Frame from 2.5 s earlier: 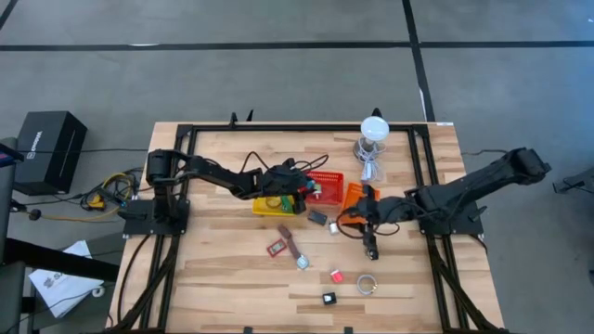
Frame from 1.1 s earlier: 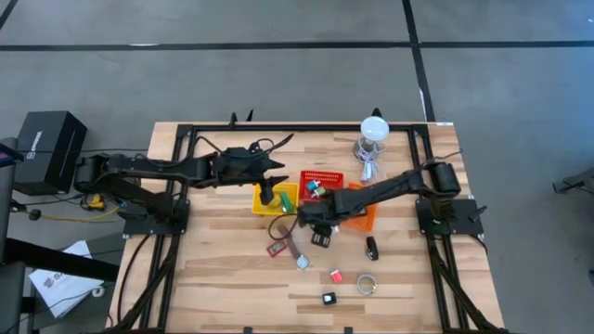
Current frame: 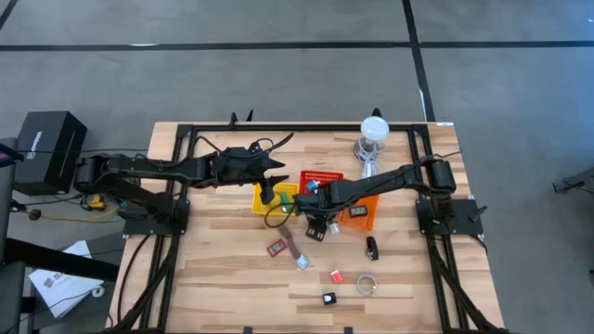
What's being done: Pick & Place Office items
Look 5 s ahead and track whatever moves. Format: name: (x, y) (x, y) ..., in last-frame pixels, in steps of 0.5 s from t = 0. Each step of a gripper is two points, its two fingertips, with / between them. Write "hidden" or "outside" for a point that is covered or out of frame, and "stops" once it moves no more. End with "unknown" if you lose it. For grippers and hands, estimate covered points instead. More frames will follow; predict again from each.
robot's right gripper: (316, 225)/(322, 212) (316, 223)/(322, 211) (317, 223)/(323, 211) (318, 222)/(321, 215) (325, 230)/(327, 221) (360, 219)/(364, 210) (356, 220)/(361, 211) (355, 225)/(360, 213) (345, 227)/(349, 215) (342, 247)/(349, 236) (348, 275)/(352, 262)

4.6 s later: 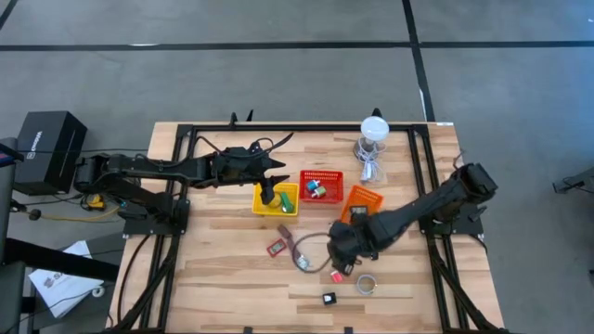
black stapler: (372, 248) hidden (372, 248) (372, 248) (372, 248) hidden hidden hidden hidden (306, 197) (296, 196)
robot's left gripper: (286, 165)/(289, 175) (286, 166)/(289, 175) (286, 167)/(289, 177) (286, 167)/(290, 177) (286, 167)/(290, 177) (286, 167)/(290, 177) (286, 167)/(290, 177) (286, 167)/(290, 177) (288, 173)/(291, 183) (292, 194)/(294, 205) (291, 181)/(295, 192)
robot's right gripper: (342, 254)/(348, 242) (351, 278)/(354, 264) (371, 262)/(376, 249) (373, 254)/(379, 243) (373, 246)/(383, 240) (368, 249)/(378, 243) (371, 250)/(376, 246) (358, 260)/(360, 256) (331, 222)/(333, 218) (304, 197)/(305, 193) (298, 196)/(300, 192)

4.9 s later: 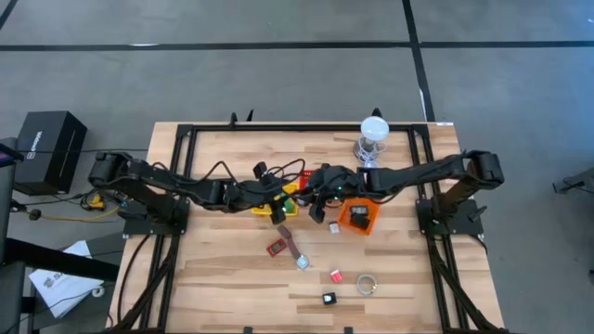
black stapler: (296, 197) (294, 192) (294, 191) (292, 193) (290, 194) (289, 194) (288, 193) (287, 193) (281, 195) (278, 196) hidden
robot's left gripper: (291, 181)/(295, 192) (291, 181)/(295, 192) (291, 180)/(295, 190) (290, 180)/(294, 190) (292, 183)/(292, 184) (292, 183)/(292, 183) (292, 183)/(292, 184) (292, 184)/(292, 184) (289, 183)/(289, 183) (285, 189)/(285, 190) (279, 188)/(281, 193)
robot's right gripper: (298, 196)/(300, 192) (297, 189)/(299, 185) (295, 191)/(296, 187) (294, 195)/(294, 191) (292, 198)/(293, 194) (293, 192)/(294, 188) (295, 191)/(296, 187) (296, 189)/(299, 179) (305, 208)/(308, 196) (324, 239)/(328, 227) (344, 285)/(347, 272)

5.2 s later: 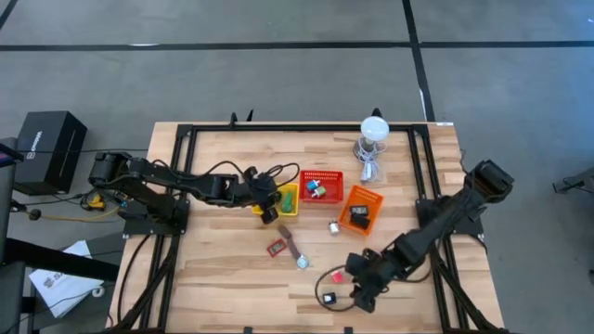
robot's right gripper: (351, 297)/(353, 284) (345, 298)/(344, 284) (334, 285)/(339, 274) (334, 284)/(341, 276) (334, 280)/(342, 273) (330, 285)/(338, 275) (351, 269)/(360, 259) (368, 266)/(364, 252) (366, 268)/(360, 255) (362, 267)/(357, 254) (351, 264)/(348, 255)

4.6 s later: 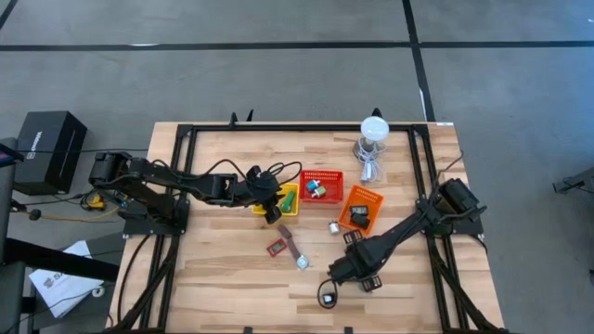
robot's left gripper: (282, 189)/(285, 194) (282, 189)/(285, 194) (282, 189)/(285, 194) (282, 189)/(285, 194) (282, 189)/(285, 194) (282, 189)/(285, 194) (282, 190)/(285, 195) (282, 190)/(285, 195) (287, 206)/(289, 212) (282, 244)/(283, 251) (279, 242)/(282, 256)
robot's right gripper: (361, 266)/(357, 255) (345, 263)/(341, 255) (327, 205)/(325, 197) (322, 183)/(321, 175) (319, 189)/(321, 179) (335, 205)/(336, 197) (345, 218)/(348, 210) (374, 260)/(375, 250) (377, 251)/(378, 242) (352, 243)/(353, 234) (337, 224)/(339, 212)

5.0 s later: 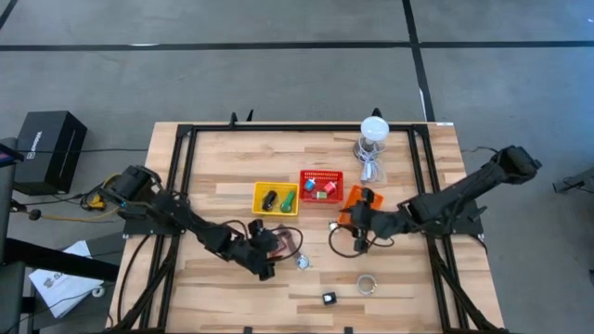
red eraser: (277, 248) (277, 245) (278, 245) (279, 244) (283, 239) stops
robot's left gripper: (279, 242)/(282, 256) (276, 241)/(281, 256) (278, 239)/(281, 249) (282, 245)/(283, 247) (286, 237)/(286, 240) stops
robot's right gripper: (337, 224)/(339, 212) (336, 224)/(338, 210) (336, 224)/(338, 209) (324, 230)/(325, 216) (296, 240)/(295, 225) (287, 247)/(286, 236) (287, 244)/(286, 238) (288, 244)/(287, 239) (289, 246)/(288, 241) stops

